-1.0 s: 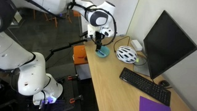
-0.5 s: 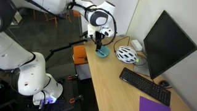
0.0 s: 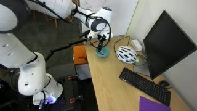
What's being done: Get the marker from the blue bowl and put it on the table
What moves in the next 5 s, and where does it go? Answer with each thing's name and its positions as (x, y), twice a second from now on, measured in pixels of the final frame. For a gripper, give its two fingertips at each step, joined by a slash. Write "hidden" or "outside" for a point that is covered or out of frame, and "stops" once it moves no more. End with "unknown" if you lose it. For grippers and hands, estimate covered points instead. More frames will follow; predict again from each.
blue and white marker: (102, 53) (102, 53) (102, 53) (102, 53) (102, 53) (102, 53) (102, 52) (106, 50) (109, 63) (106, 72) (106, 75)
gripper: (100, 52)/(101, 45) (98, 53)/(102, 49) (97, 54)/(102, 50) (99, 52)/(104, 49) (101, 53)/(105, 51) (102, 53)/(103, 52) (102, 52)/(103, 51) (105, 49)/(106, 48) (108, 61)/(109, 61) (105, 72)/(106, 72) (104, 73)/(107, 73)

